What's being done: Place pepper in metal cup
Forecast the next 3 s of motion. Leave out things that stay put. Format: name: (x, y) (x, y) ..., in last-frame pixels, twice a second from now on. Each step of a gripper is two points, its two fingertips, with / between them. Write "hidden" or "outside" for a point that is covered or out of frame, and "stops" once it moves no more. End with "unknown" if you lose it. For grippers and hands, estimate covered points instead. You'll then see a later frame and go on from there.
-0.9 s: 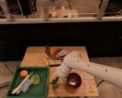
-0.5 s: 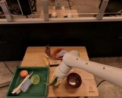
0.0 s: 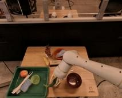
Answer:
green pepper: (52, 83) (52, 83) (54, 82) (54, 81) (54, 81) stops
robot's right gripper: (53, 85)/(52, 84) (53, 85)/(52, 85) (54, 84)/(53, 83) (55, 84)/(54, 83) (54, 85)/(53, 82) (57, 88)/(49, 78) (59, 89)/(48, 76)

